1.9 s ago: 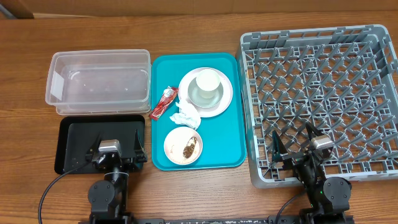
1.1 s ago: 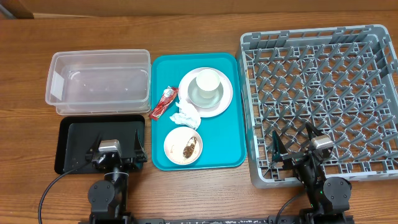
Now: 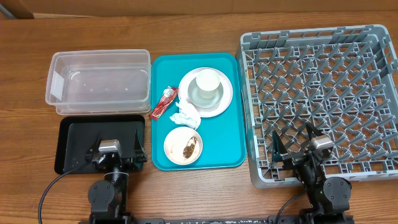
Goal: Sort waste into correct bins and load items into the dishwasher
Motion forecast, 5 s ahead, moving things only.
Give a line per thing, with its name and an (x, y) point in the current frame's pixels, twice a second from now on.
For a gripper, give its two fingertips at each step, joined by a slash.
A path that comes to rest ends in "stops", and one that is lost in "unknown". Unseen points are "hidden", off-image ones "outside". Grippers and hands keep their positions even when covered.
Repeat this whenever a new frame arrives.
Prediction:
robot's left gripper: (103, 133)/(136, 130) (103, 133)/(136, 130) (103, 133)/(136, 130) (112, 131)/(144, 131) (141, 130)/(168, 143) (137, 124)/(166, 138) (165, 115)/(184, 118) (204, 126)/(218, 131) (202, 120)/(214, 122) (186, 122)/(203, 124) (182, 121)/(200, 122)

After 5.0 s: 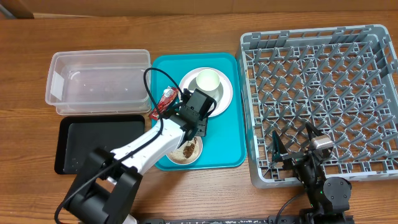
crumpled white napkin: hidden hidden hidden hidden hidden hidden hidden hidden (103, 69) (102, 75) (108, 86)
robot's left gripper: (182, 121)/(200, 122) (189, 120)/(189, 120) (190, 114)/(190, 114) (180, 111)/(201, 114) (184, 116)/(197, 119) (191, 111)/(192, 111) (169, 103)/(169, 103) (129, 93)/(129, 93) (112, 78)/(113, 78) (109, 79)/(109, 79) (98, 81)/(119, 76)

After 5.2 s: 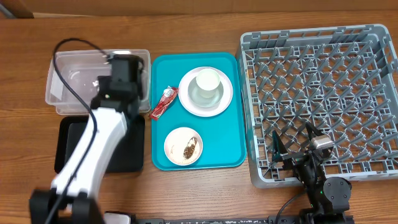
robot's left gripper: (109, 82)/(132, 81) (165, 95)/(180, 104) (173, 105)/(181, 112) (172, 104)/(177, 108) (169, 102)/(172, 104) (168, 100)/(174, 104) (171, 105)/(172, 106) (170, 105)/(170, 105) (149, 105)/(166, 113) (159, 111)/(173, 115) (160, 111)/(174, 113)

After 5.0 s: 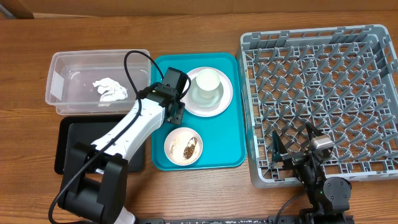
red snack wrapper: hidden hidden hidden hidden hidden (165, 63) hidden hidden (126, 83) stops
robot's left gripper: (160, 111)/(174, 114) (158, 111)/(172, 114) (160, 114)/(168, 115) (164, 114)/(164, 115) (165, 104)/(165, 104) (149, 82)/(149, 82) (118, 83)/(119, 83) (125, 93)/(141, 86) (196, 117)/(211, 116) (204, 144)/(236, 151) (216, 145)/(217, 145)

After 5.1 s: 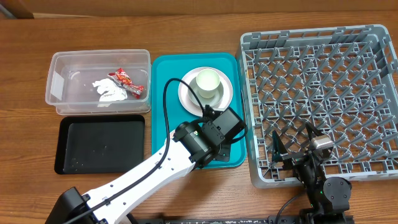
small pink bowl: (183, 146) (183, 146) (183, 146) (183, 146) hidden hidden hidden (175, 146) stops
robot's left gripper: (215, 147)/(215, 147) (201, 151)/(207, 152) (199, 151)/(205, 152) (200, 151)/(207, 151) (197, 149)/(204, 150) (199, 152)/(204, 152) (194, 147)/(197, 147) (189, 145)/(194, 145) (190, 147)/(194, 147) stops

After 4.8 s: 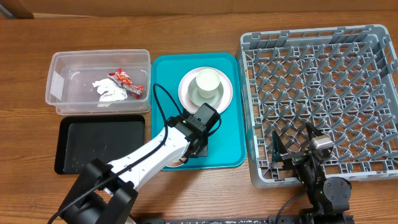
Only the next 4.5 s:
small pink bowl: (173, 148) (174, 141) (162, 137) (148, 134) (133, 131) (120, 131) (107, 132) (101, 129) (101, 125) (98, 118)
brown food scrap: hidden hidden hidden hidden hidden hidden (98, 139) (94, 144) (89, 152) (86, 154)
white rice: hidden (173, 143) (161, 141) (146, 138) (131, 134) (117, 138) (103, 142) (99, 148) (103, 152) (104, 151)
robot's left gripper: (192, 150)/(192, 150) (194, 143)/(195, 143) (186, 138)/(186, 138) (176, 130)/(176, 130) (150, 124)/(151, 124) (130, 120)/(130, 120) (112, 122)/(112, 122) (101, 124)/(101, 124) (100, 119)/(100, 119) (96, 114)/(96, 114)

